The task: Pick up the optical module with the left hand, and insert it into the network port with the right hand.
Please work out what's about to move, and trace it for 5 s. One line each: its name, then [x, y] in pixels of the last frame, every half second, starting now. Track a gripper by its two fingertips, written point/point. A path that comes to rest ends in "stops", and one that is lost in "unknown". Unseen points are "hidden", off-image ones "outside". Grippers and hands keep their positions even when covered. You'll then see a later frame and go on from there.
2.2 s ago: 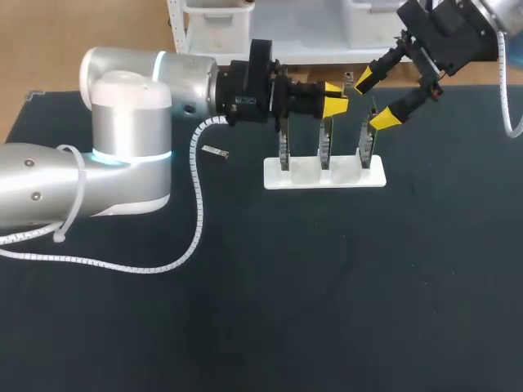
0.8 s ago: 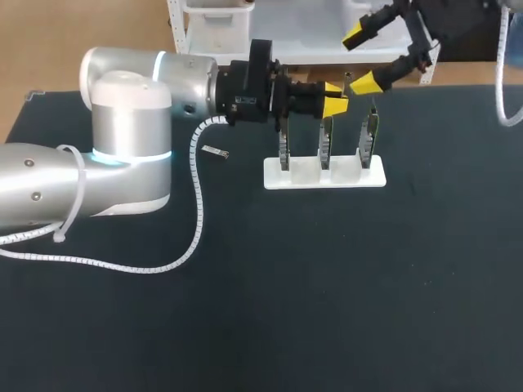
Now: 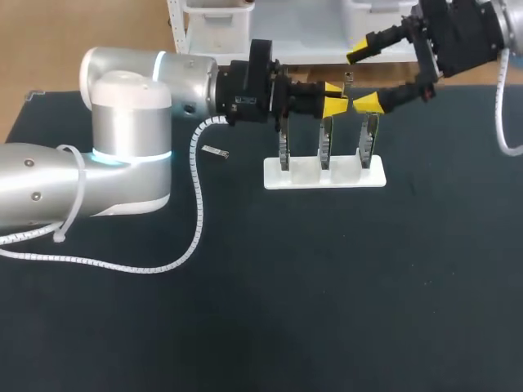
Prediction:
robot's right gripper: [355, 103]/[348, 59] [354, 93]/[347, 51] [350, 92]/[343, 51] [347, 98]/[340, 58] [347, 96]/[340, 58] [352, 97]/[345, 59] [347, 91]/[339, 54] [345, 93]/[336, 57] [344, 91]/[336, 62] [340, 80]/[339, 75] [341, 79]/[339, 73]

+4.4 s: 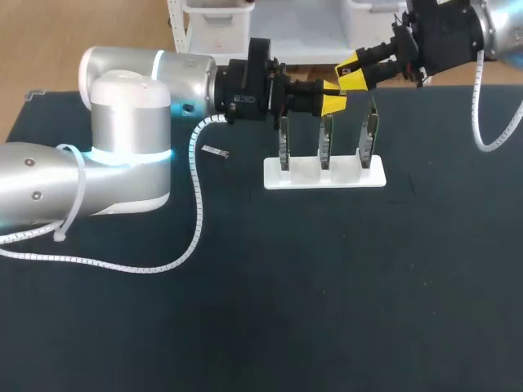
small silver optical module: [343, 84] [343, 84] [342, 84] [342, 84] [342, 84] [342, 84] [342, 84] [342, 90] [342, 96] [336, 96] [336, 103]
robot's left gripper: [344, 96]/[344, 101] [346, 90]/[346, 108] [346, 82]/[346, 118] [336, 80]/[336, 116] [316, 77]/[319, 112] [315, 79]/[317, 116] [306, 75]/[308, 111] [303, 73]/[304, 110] stops
robot's right gripper: [341, 81]/[338, 73] [341, 79]/[340, 73] [340, 78]/[339, 73] [340, 78]/[339, 73] [340, 78]/[339, 73] [340, 78]/[339, 73] [340, 78]/[339, 73] [340, 79]/[339, 73] [339, 91]/[336, 86] [333, 92]/[330, 88] [334, 98]/[331, 93]

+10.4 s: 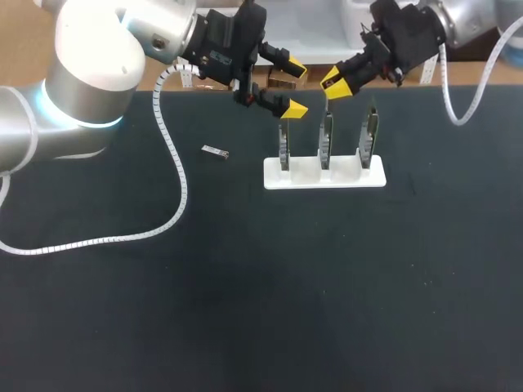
robot's right gripper: [326, 92]/[323, 88] [326, 92]/[323, 87] [325, 96]/[323, 91] [327, 99]/[325, 94] [328, 102]/[326, 96] [331, 104]/[320, 74] [333, 95]/[320, 61] [326, 84]/[323, 76] [331, 81]/[331, 80] [329, 90]/[329, 90] [329, 87]/[329, 86]

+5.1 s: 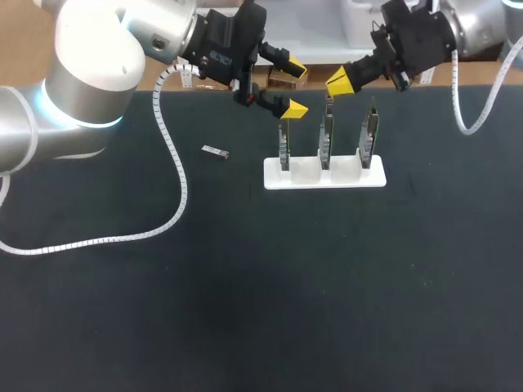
small silver optical module: [328, 106] [328, 114] stops
robot's right gripper: [328, 88]/[328, 88] [328, 101]/[328, 101] [328, 105]/[328, 104] [329, 107]/[329, 107] [330, 97]/[330, 97] [351, 99]/[341, 79] [382, 104]/[366, 71] [404, 113]/[388, 80] [421, 108]/[403, 75] [427, 111]/[409, 79] [427, 111]/[408, 79]

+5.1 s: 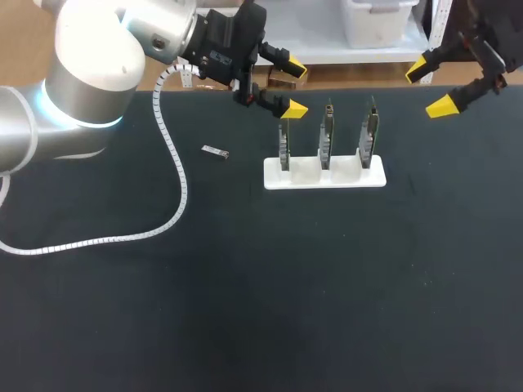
robot's left gripper: [302, 74]/[303, 110] [275, 68]/[277, 104] [247, 104]/[244, 139] [226, 112]/[218, 145] [218, 130]/[205, 160] [217, 130]/[204, 159] [227, 131]/[211, 161] [220, 134]/[203, 163] [222, 137]/[204, 165] [232, 139]/[214, 167] [220, 136]/[203, 162]

